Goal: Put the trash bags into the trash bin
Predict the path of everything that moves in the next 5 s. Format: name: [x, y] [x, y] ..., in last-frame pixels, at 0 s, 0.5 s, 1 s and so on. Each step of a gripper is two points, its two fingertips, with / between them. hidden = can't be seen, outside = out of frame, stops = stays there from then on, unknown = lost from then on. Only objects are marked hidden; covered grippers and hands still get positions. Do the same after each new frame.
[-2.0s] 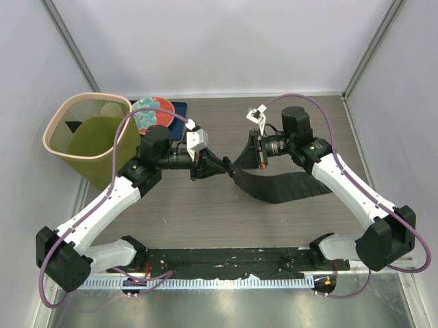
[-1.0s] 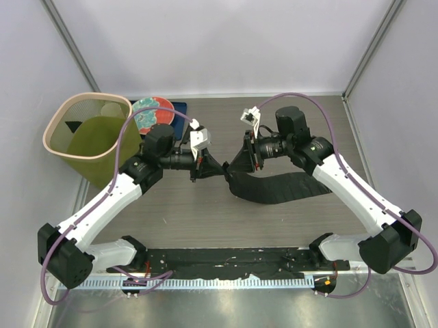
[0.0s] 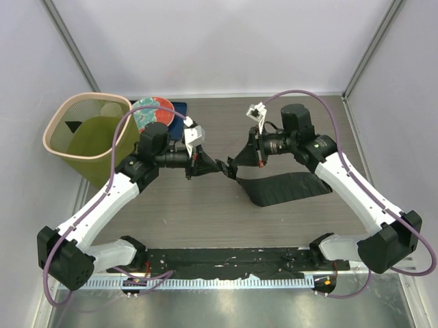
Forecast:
black trash bag: [281, 186] [273, 183] [278, 178] [287, 174] [282, 166] [265, 153] [247, 150] [238, 185] [238, 191] [240, 188] [242, 172]
robot's left gripper: [220, 169]/[220, 169] [205, 176]/[205, 176] [186, 193]/[186, 193] [184, 163]/[194, 184] [237, 141]/[247, 158] [253, 140]/[255, 145] [227, 178]/[227, 178] [225, 187]/[225, 187] [228, 175]/[228, 175] [231, 169]/[231, 169] [220, 167]/[220, 167]
robot's right gripper: [232, 163]/[232, 163] [249, 149]/[249, 149] [263, 127]/[263, 127] [259, 123]/[259, 123] [251, 112]/[251, 112] [250, 102]/[250, 102] [268, 92]/[268, 92] [259, 146]/[265, 155] [238, 169]/[240, 179] [230, 171]/[230, 174] [243, 157]/[243, 157]

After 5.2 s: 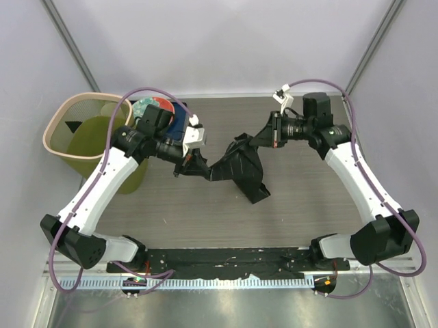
black trash bag: [242, 166] [245, 157] [241, 157] [235, 163] [228, 173] [223, 187] [223, 189] [233, 181] [240, 171] [245, 165] [250, 166]
robot's left gripper: [211, 175]/[211, 175] [202, 157]/[204, 177] [220, 134]/[231, 158] [236, 168]/[236, 168] [234, 184]/[234, 184] [227, 193]/[227, 193] [230, 197]/[229, 198] [229, 200]/[228, 201] [217, 181]/[217, 197] [222, 158]/[223, 181] [233, 149]/[238, 166]
robot's right gripper: [252, 142]/[252, 142] [257, 139]/[257, 139] [252, 145]/[252, 145] [251, 136]/[251, 136] [246, 141]/[246, 141] [248, 172]/[258, 162] [233, 181]/[241, 166] [243, 164]/[243, 164] [260, 147]/[260, 146] [260, 144]/[260, 144] [260, 141]/[260, 141]

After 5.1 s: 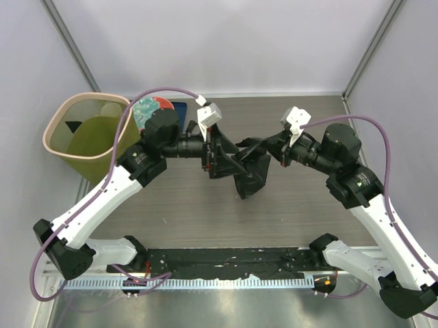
black trash bag: [251, 167] [257, 164] [257, 167] [254, 173] [239, 176] [231, 177] [233, 184] [235, 178] [240, 168] [247, 158] [256, 159]
robot's left gripper: [240, 151]/[245, 169] [242, 179]/[243, 180] [236, 149]/[240, 173] [256, 167]/[256, 167] [236, 172]/[236, 172] [228, 169]/[228, 169] [234, 171]/[234, 171] [237, 165]/[237, 165] [230, 163]/[230, 163] [216, 157]/[216, 157] [211, 149]/[211, 149]
robot's right gripper: [259, 141]/[259, 141] [260, 137]/[260, 137] [258, 140]/[258, 139] [255, 140]/[255, 140] [253, 155]/[253, 155] [255, 152]/[265, 143] [237, 162]/[244, 159] [235, 159]/[235, 159] [266, 157]/[266, 157] [281, 159]/[281, 159] [290, 167]/[290, 167]

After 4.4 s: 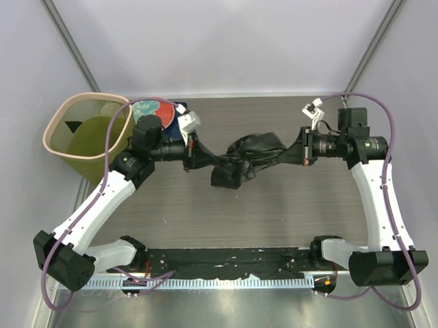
black trash bag: [246, 159] [253, 157] [276, 166] [275, 164] [264, 169] [256, 176] [249, 182] [248, 180] [248, 177] [243, 169] [244, 156]
robot's left gripper: [218, 160]/[218, 160] [212, 150]/[212, 150] [214, 146]/[216, 152] [235, 143]/[241, 162] [258, 154]/[260, 169] [242, 155]/[242, 155] [246, 164]/[246, 164] [248, 163]/[248, 163] [227, 150]/[231, 168] [237, 148]/[237, 148] [217, 145]/[217, 145]
robot's right gripper: [278, 159]/[278, 159] [288, 166]/[288, 166] [295, 171]/[295, 171] [288, 167]/[288, 167] [277, 176]/[277, 176] [280, 181]/[284, 173] [266, 164]/[277, 143] [254, 165]/[255, 163] [254, 161]/[255, 161] [257, 150]/[257, 150] [274, 140]/[274, 140]

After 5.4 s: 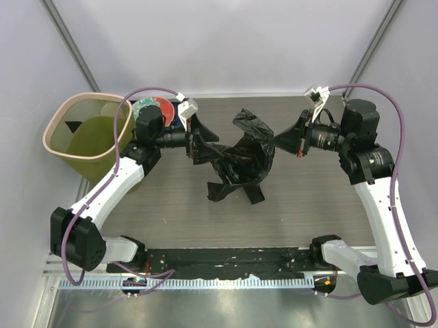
black trash bag: [245, 158] [240, 161] [238, 151] [234, 162] [245, 167] [251, 160] [263, 141] [264, 136] [264, 139] [259, 146] [261, 146]
robot's left gripper: [220, 139]/[224, 155] [252, 137]/[254, 154] [228, 132]/[228, 132] [232, 137]/[232, 137] [252, 142]/[252, 142] [251, 136]/[252, 139] [199, 124]/[211, 132] [230, 146]/[240, 146] [236, 140]/[236, 140] [213, 141]/[213, 141] [216, 145]/[216, 145]
robot's right gripper: [269, 141]/[269, 141] [265, 144]/[265, 143] [284, 138]/[284, 137] [284, 148]/[298, 139] [249, 154]/[262, 139] [255, 156]/[255, 156] [274, 136]/[274, 136] [269, 135]/[269, 135] [273, 138]/[273, 138] [297, 145]/[297, 145] [293, 140]/[306, 134]

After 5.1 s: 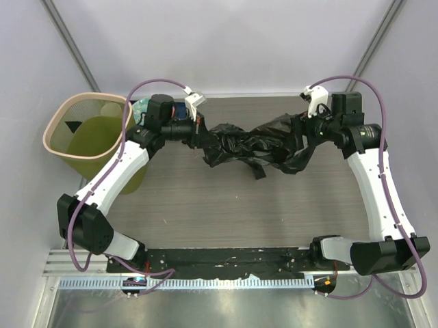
black trash bag: [261, 146] [243, 159] [245, 156] [244, 149] [243, 157] [227, 176] [221, 180] [221, 178] [226, 176] [227, 178] [227, 174]
robot's left gripper: [218, 142]/[218, 142] [227, 139]/[227, 139] [229, 137]/[229, 137] [214, 137]/[214, 137] [219, 150]/[219, 150] [197, 193]/[197, 193] [194, 200]/[194, 202] [190, 190]/[190, 192] [195, 191]/[195, 191] [197, 200]/[196, 201] [196, 179]/[197, 183]
robot's right gripper: [288, 141]/[306, 133] [258, 170]/[269, 151] [251, 169]/[252, 166] [274, 152]/[274, 152] [271, 176]/[277, 153] [270, 168]/[282, 156] [240, 160]/[251, 151] [257, 161]/[257, 161] [258, 160]/[267, 152] [240, 169]/[248, 159] [255, 158]/[255, 158]

